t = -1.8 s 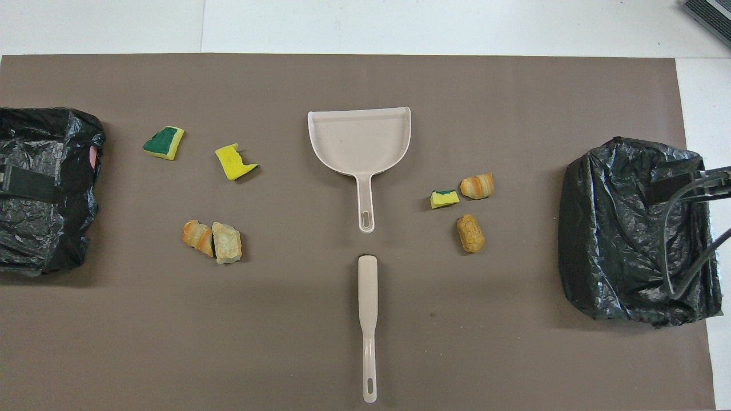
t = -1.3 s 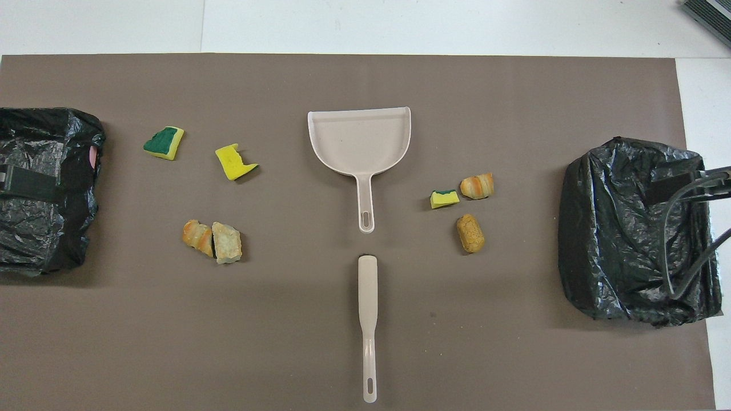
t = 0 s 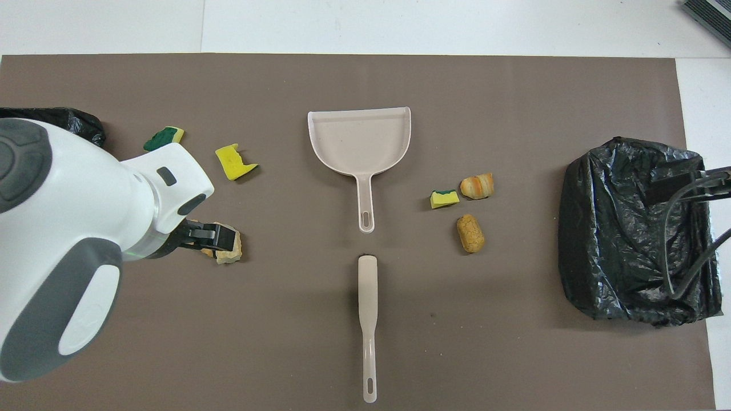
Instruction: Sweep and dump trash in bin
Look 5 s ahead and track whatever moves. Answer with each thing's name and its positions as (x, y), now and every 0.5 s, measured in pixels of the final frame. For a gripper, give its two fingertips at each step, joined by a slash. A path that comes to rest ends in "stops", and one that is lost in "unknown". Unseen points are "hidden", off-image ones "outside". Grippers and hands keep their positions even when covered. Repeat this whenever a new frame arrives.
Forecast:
beige hand brush: (368, 328) (368, 328) (368, 328) (368, 328) (368, 328) (368, 328) (368, 328) (367, 328) (362, 326) (326, 313) (290, 299)
robot's left gripper: (220, 242)/(161, 236) (271, 269)/(215, 262) (323, 301)/(271, 294) (357, 322)/(309, 317) (386, 344)/(341, 339) (385, 357)/(341, 352) (380, 360)/(346, 357) (372, 356)/(360, 355) (366, 357)/(354, 356) (317, 348)/(305, 345) (253, 312)/(240, 309)
robot's right gripper: (714, 190)/(651, 196) (714, 190)/(651, 196) (692, 201)/(632, 207) (656, 189)/(599, 197) (597, 180)/(543, 186) (502, 172)/(452, 170) (428, 181)/(382, 177) (397, 184)/(353, 184) (388, 192)/(345, 195) (389, 196)/(348, 200) (388, 200)/(347, 204)

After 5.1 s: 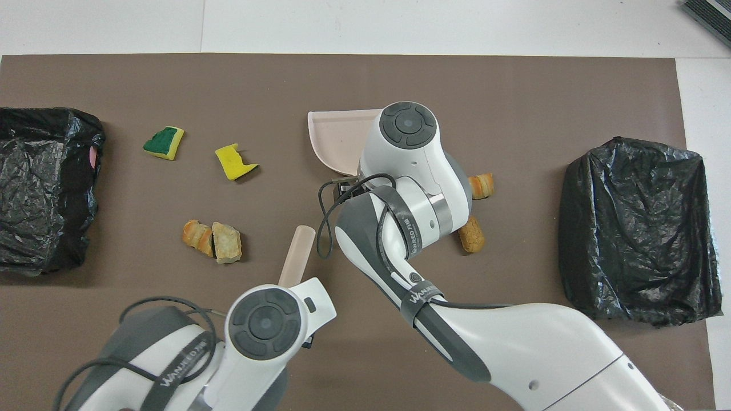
beige dustpan: (360, 154) (360, 154) (360, 154) (359, 154) (350, 155) (344, 157) (345, 165) (348, 186) (350, 213) (355, 228) (356, 232)
beige hand brush: (284, 297) (258, 271) (146, 157) (131, 141) (118, 151) (126, 170) (152, 188) (182, 201) (207, 218) (182, 235) (158, 268)
green and yellow sponge piece: (164, 143) (164, 143) (164, 143) (164, 143) (164, 143) (171, 146) (193, 156) (224, 168) (253, 186) (260, 190) (260, 190)
yellow sponge piece: (234, 162) (234, 162) (234, 162) (234, 162) (234, 162) (234, 162) (239, 164) (255, 170) (279, 183) (284, 186) (284, 186)
robot's left gripper: (243, 306)/(230, 302) (180, 240)/(167, 237) (139, 185)/(126, 182) (125, 173)/(112, 170) (104, 177)/(91, 175) (115, 201)/(103, 198) (154, 219)/(143, 215) (193, 240)/(182, 237) (202, 255)/(189, 253) (175, 268)/(161, 269) (163, 293)/(150, 296)
robot's right gripper: (388, 201)/(346, 205) (383, 213)/(343, 218) (379, 204)/(345, 208) (376, 207)/(348, 210) (367, 212)/(353, 213) (369, 215)/(356, 220) (418, 208)/(407, 220) (419, 223)/(414, 237) (423, 238)/(419, 253) stops

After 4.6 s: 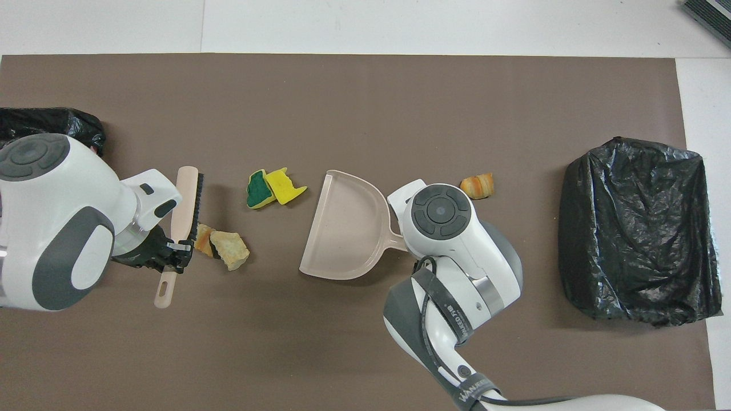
beige hand brush: (178, 236) (155, 271) (186, 283) (225, 276) (261, 265) (298, 264) (304, 255) (299, 236) (283, 210) (258, 178) (260, 176)
green and yellow sponge piece: (260, 190) (260, 190) (260, 190) (262, 188) (271, 186) (287, 188) stops
yellow sponge piece: (284, 186) (284, 186) (284, 186) (287, 184) (296, 174) (307, 162) stops
striped croissant piece: (201, 239) (199, 238) (204, 235) (233, 225) (277, 216) (320, 217) (336, 216) (349, 214) (355, 213) stops
pale bread chunk: (230, 249) (230, 249) (234, 248) (252, 244) (288, 241) (327, 245) (340, 245) (348, 243) stops
robot's left gripper: (171, 271)/(158, 272) (164, 296)/(151, 300) (201, 311)/(188, 317) (239, 298)/(227, 303) (278, 293)/(266, 296) (311, 291)/(299, 292) (323, 284)/(311, 282) (304, 263)/(292, 261) (242, 225)/(231, 221) (239, 199)/(229, 195) (254, 207)/(244, 203)
robot's right gripper: (425, 242)/(421, 256) (426, 244)/(422, 258) (426, 248)/(423, 263) (425, 250)/(421, 264) (425, 251)/(421, 265) (425, 251)/(421, 265) (425, 251)/(420, 265) (425, 256)/(419, 270) (422, 260)/(415, 273) stops

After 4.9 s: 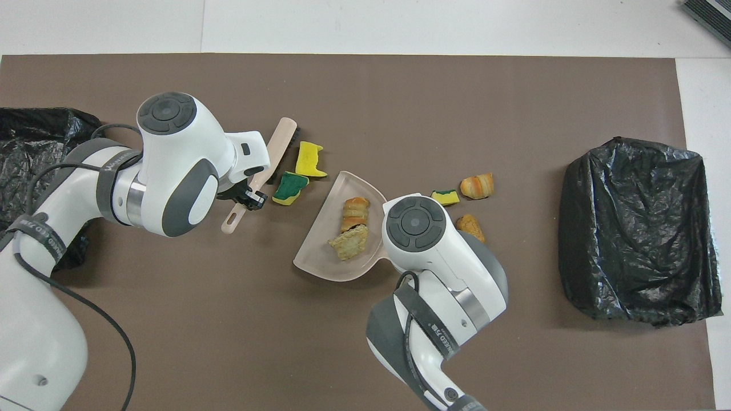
beige dustpan: (354, 233) (354, 233) (354, 233) (354, 233) (354, 233) (354, 231) (422, 202) (469, 188) (578, 179) (656, 186) (721, 226)
beige hand brush: (259, 175) (269, 186) (292, 230) (309, 240) (281, 242) (272, 246) (274, 290) (285, 316) (323, 350) (331, 361) (331, 364)
green and yellow sponge piece: (290, 188) (292, 194) (308, 245) (321, 256) (320, 256) (321, 255) (378, 227) (419, 213) (522, 203) (599, 215) (668, 258)
yellow sponge piece: (310, 160) (312, 164) (331, 205) (349, 213) (341, 212) (340, 209) (403, 178) (448, 161) (552, 150) (627, 160) (690, 199)
striped croissant piece: (355, 213) (355, 213) (356, 214) (370, 219) (370, 219) (371, 217) (438, 189) (484, 174) (587, 166) (663, 173) (722, 208)
pale bread chunk: (349, 242) (349, 242) (350, 242) (355, 250) (355, 249) (356, 248) (420, 222) (466, 208) (571, 199) (649, 210) (711, 244)
robot's left gripper: (251, 204)/(241, 199) (266, 236)/(256, 231) (292, 262)/(281, 257) (302, 270)/(290, 265) (275, 273)/(262, 270) (271, 287)/(257, 288) (280, 321)/(266, 322) (306, 362)/(293, 364) (340, 389)/(327, 391) (341, 394)/(328, 396) (341, 398)/(329, 399)
robot's right gripper: (421, 260)/(414, 274) (421, 260)/(414, 274) (421, 260)/(414, 274) (421, 260)/(414, 274) (421, 260)/(414, 274) (437, 254)/(430, 268) (500, 240)/(491, 254) (591, 220)/(583, 235) (674, 219)/(666, 234) outside outside

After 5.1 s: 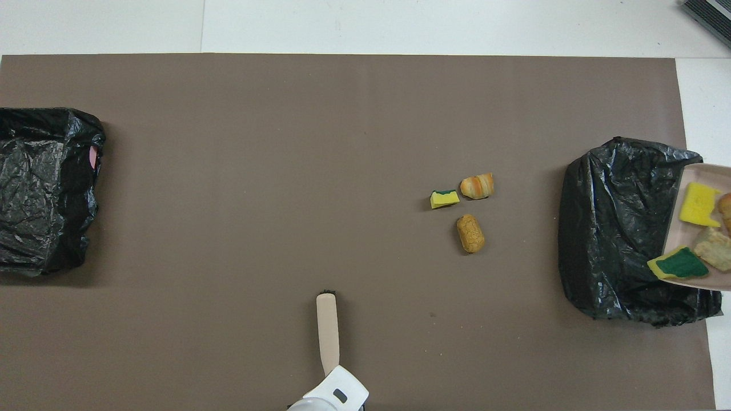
beige dustpan: (730, 233) (730, 234) (730, 221) (730, 198) (683, 185) (619, 162) (500, 154) (391, 160) (342, 171) (334, 171) (331, 171)
green and yellow sponge piece: (678, 265) (629, 276) (620, 279) (620, 280) (620, 280) (620, 280) hidden (620, 280) stops
yellow sponge piece: (700, 205) (644, 211) (638, 208) (636, 208) (636, 208) (636, 208) hidden (636, 208) stops
striped croissant piece: (730, 213) (673, 218) (661, 223) (658, 225) hidden (658, 225) hidden (658, 225) stops
pale bread chunk: (721, 250) (665, 254) (637, 252) (635, 253) (635, 253) (635, 253) hidden (635, 253) stops
robot's left gripper: (340, 399)/(328, 400) (351, 392)/(318, 393) (349, 347)/(303, 349) (296, 276)/(246, 274) (227, 224)/(170, 220) (139, 197)/(74, 191) (117, 191)/(49, 184) (104, 191)/(35, 185) (93, 189)/(23, 186) (81, 189)/(11, 187) (68, 191)/outside
robot's right gripper: outside outside outside outside outside (656, 208)/(640, 222) (503, 222)/(485, 227) (389, 226)/(372, 227) (340, 230)/(325, 229) (336, 230)/(321, 229) (341, 225)/(313, 224)

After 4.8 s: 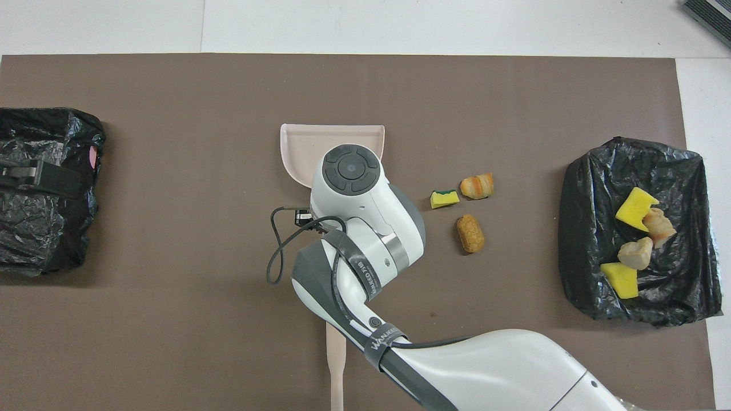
beige hand brush: (336, 365) (336, 365) (336, 365) (336, 365) (336, 365) (336, 365) (336, 365) (336, 365) (336, 365) (339, 366) (380, 347)
robot's left gripper: (70, 191)/outside (66, 191)/outside (89, 184)/(17, 180) (197, 171)/(140, 159) (268, 167)/(218, 160) (329, 180)/(284, 175) (343, 196)/(301, 193) (344, 200)/(310, 198) (334, 200)/(319, 199) (318, 196)/(304, 193) (297, 201)/(285, 193)
robot's right gripper: (335, 228)/(320, 228) (355, 213)/(310, 211) (427, 209)/(376, 200) (417, 302)/(363, 300) (407, 380)/(356, 378) (373, 393)/(326, 388) (360, 393)/(316, 388) (354, 406)/(312, 401) (342, 403)/(327, 401) (352, 393)/(340, 391) (404, 375)/(391, 373)

